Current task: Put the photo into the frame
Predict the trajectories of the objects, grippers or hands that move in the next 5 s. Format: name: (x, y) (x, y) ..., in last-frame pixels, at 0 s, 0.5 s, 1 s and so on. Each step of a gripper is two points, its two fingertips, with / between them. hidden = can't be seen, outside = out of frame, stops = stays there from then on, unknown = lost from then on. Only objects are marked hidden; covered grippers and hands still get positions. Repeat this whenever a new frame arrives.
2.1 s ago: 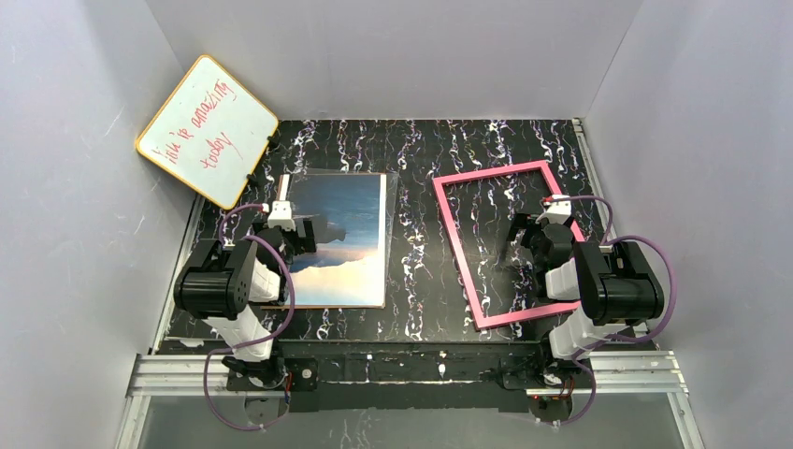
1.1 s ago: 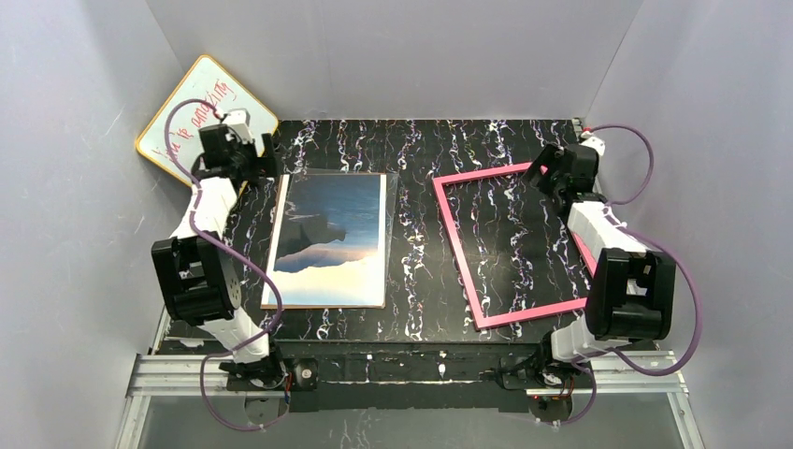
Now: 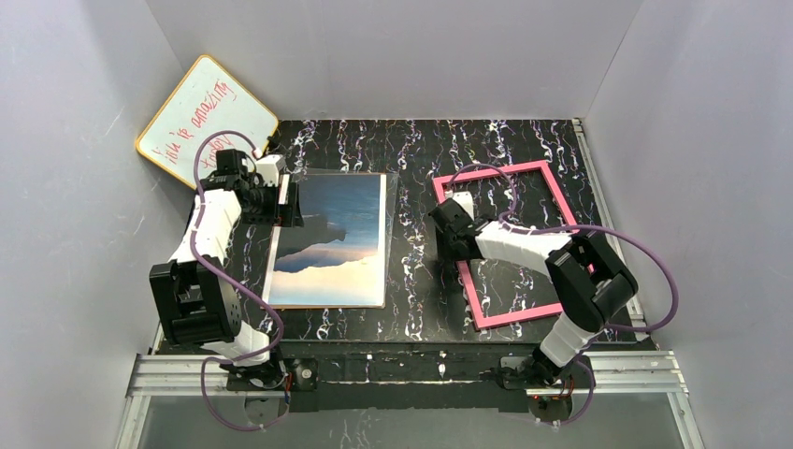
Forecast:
pink wooden picture frame: (515, 242) (499, 249) (442, 225) (401, 214) (392, 211) (404, 213) (402, 210) (415, 205) (431, 202) (451, 203) (464, 211)
robot's left gripper: (273, 222)/(304, 224) (284, 213)/(313, 214) (285, 211)/(314, 209) (299, 205)/(329, 205) (316, 182)/(347, 182) (326, 179)/(357, 175) (339, 163)/(371, 161) (364, 158)/(397, 160) (384, 153)/(418, 158) (375, 160)/(409, 168) (358, 181)/(391, 193)
robot's right gripper: (448, 255)/(470, 253) (437, 252)/(445, 251) (379, 213)/(386, 213) (351, 194)/(359, 196) (354, 183)/(361, 187) (372, 180)/(377, 185) (373, 175)/(378, 181) (386, 150)/(410, 163) (421, 166)/(435, 168) (464, 171)/(474, 172) (492, 183)/(502, 184)

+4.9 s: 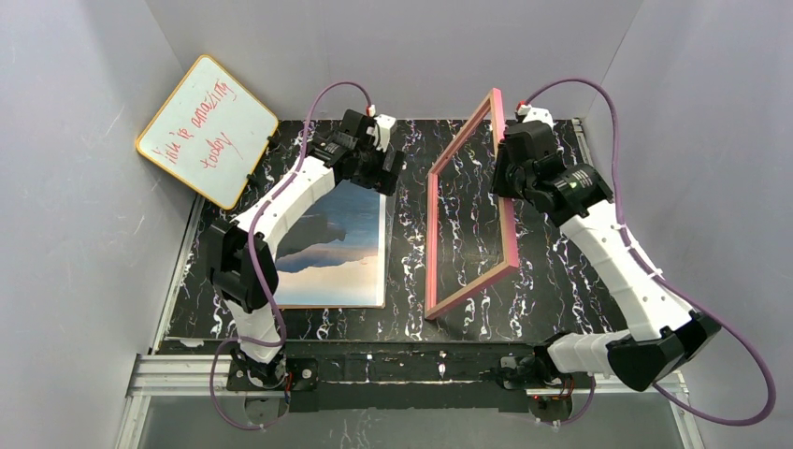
pink wooden picture frame: (467, 211) (445, 212) (441, 222) (436, 233) (434, 239) (441, 243) (451, 241) (462, 237) stops
landscape photo: (327, 239) (326, 239) (321, 239) (315, 238) stops
clear plastic sheet: (335, 234) (330, 234) (324, 235) (318, 235) stops
robot's left gripper: (361, 177)/(394, 189) (342, 190)/(374, 205) (334, 210)/(363, 228) (332, 220)/(360, 239) (337, 221)/(363, 242) (342, 218)/(368, 241) (355, 216)/(378, 241) (365, 211)/(389, 236) (240, 180)/(275, 195) (238, 229)/(265, 246) (246, 228)/(272, 246)
robot's right gripper: (492, 183)/(501, 184) (489, 199)/(499, 200) (499, 230)/(508, 229) (500, 245)/(508, 244) (496, 253)/(504, 252) (493, 250)/(522, 250) (479, 228)/(508, 236) (458, 246)/(483, 257) (367, 229)/(392, 233) (357, 221)/(381, 224) (356, 212)/(375, 216)

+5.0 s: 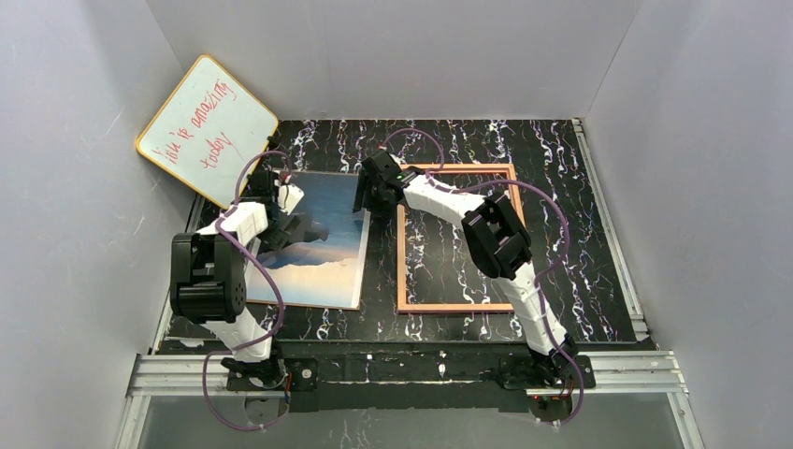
robot's left gripper: (247, 227)/(273, 245) (252, 223)/(277, 242) (252, 222)/(277, 241) (261, 225)/(286, 243) (208, 205)/(238, 219) (220, 230)/(245, 241) (236, 229)/(260, 240) stops
robot's right gripper: (355, 211)/(374, 216) (353, 211)/(371, 216) (347, 213)/(366, 215) (333, 224)/(354, 223) (347, 218)/(372, 219) (356, 219)/(380, 221) (361, 218)/(383, 221) (361, 216)/(380, 220) (361, 216)/(378, 220) (360, 222)/(378, 224) (359, 230)/(378, 231)

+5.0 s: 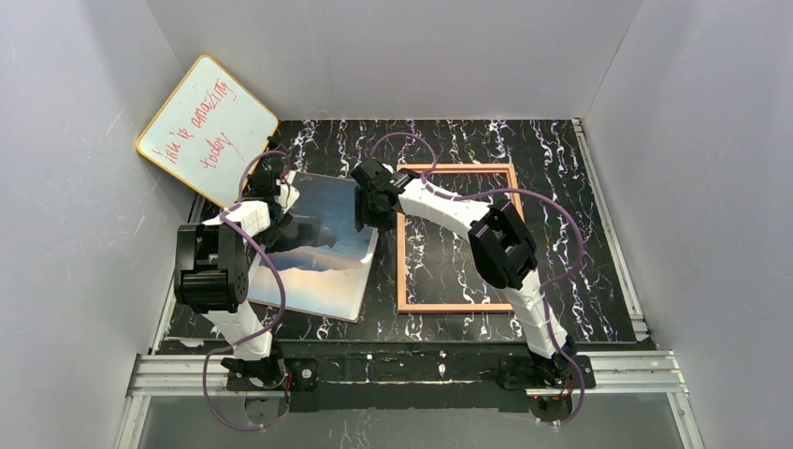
clear plastic sheet: (318, 243) (319, 244) (320, 244) (320, 244) (320, 244) (321, 244) (322, 242) (324, 239) (327, 233) (331, 227) (368, 233)
robot's left gripper: (241, 225)/(262, 240) (243, 224)/(263, 240) (243, 224)/(263, 240) (244, 225)/(264, 241) (244, 225)/(264, 242) (245, 226)/(264, 242) (245, 228)/(264, 244) (245, 230)/(263, 246) (247, 231)/(265, 247) (247, 219)/(274, 240) (275, 200)/(301, 224)
robot's right gripper: (359, 230)/(378, 231) (358, 272)/(381, 275) (349, 281)/(369, 287) (346, 319)/(367, 325) (344, 319)/(361, 325) (344, 319)/(357, 323) (327, 300)/(340, 303) (349, 302)/(362, 306) (360, 299)/(368, 301) (363, 284)/(363, 284) (438, 261)/(438, 261)

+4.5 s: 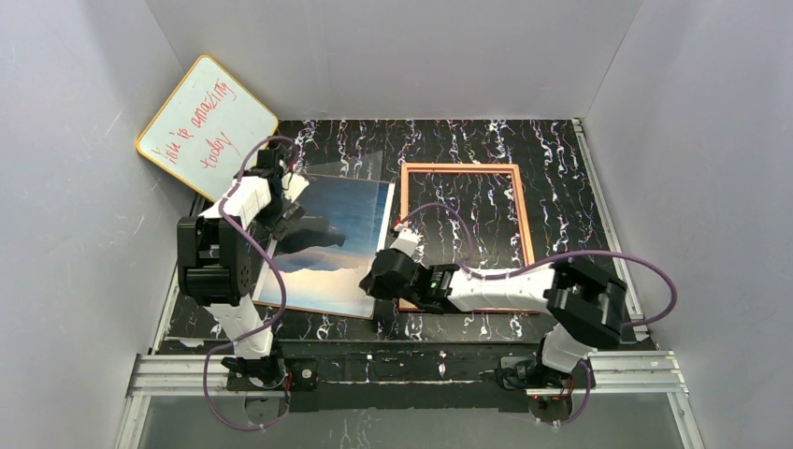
clear plastic sheet: (331, 227) (371, 234) (405, 239) (406, 238) (406, 238) (409, 237) (423, 221) (454, 195) (472, 201) (468, 220) (457, 222)
robot's left gripper: (247, 216)/(274, 238) (279, 202)/(304, 226) (321, 219)/(340, 248) (311, 207)/(332, 236) (304, 214)/(328, 239) (307, 217)/(331, 241) (304, 214)/(326, 239) (348, 205)/(374, 226) (388, 222)/(411, 237) (391, 223)/(405, 233) (386, 219)/(397, 231)
robot's right gripper: (363, 283)/(363, 283) (442, 263)/(442, 263) (460, 280)/(493, 293) (456, 241)/(483, 255) (448, 232)/(468, 244) (442, 235)/(448, 241) (444, 222)/(444, 222) (488, 187)/(488, 187) (506, 197)/(506, 197) (500, 212)/(500, 212) (491, 216)/(491, 216)

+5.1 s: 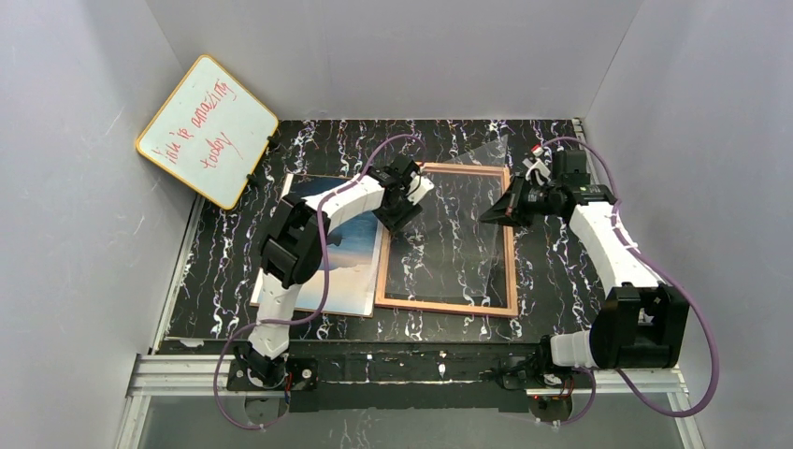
clear plastic sheet: (454, 221) (438, 207) (433, 206) (442, 224) (446, 230) stops
robot's left gripper: (381, 218)/(392, 231) (367, 179)/(393, 200) (315, 190)/(345, 205) (312, 201)/(341, 216) (312, 206)/(341, 221) (314, 206)/(342, 222) (328, 218)/(355, 236) (336, 221)/(362, 240) stops
robot's right gripper: (481, 218)/(481, 218) (473, 198)/(473, 198) (450, 173)/(450, 173) (469, 214)/(469, 214) (477, 225)/(477, 225) (485, 233)/(485, 233) (483, 229)/(483, 229) stops

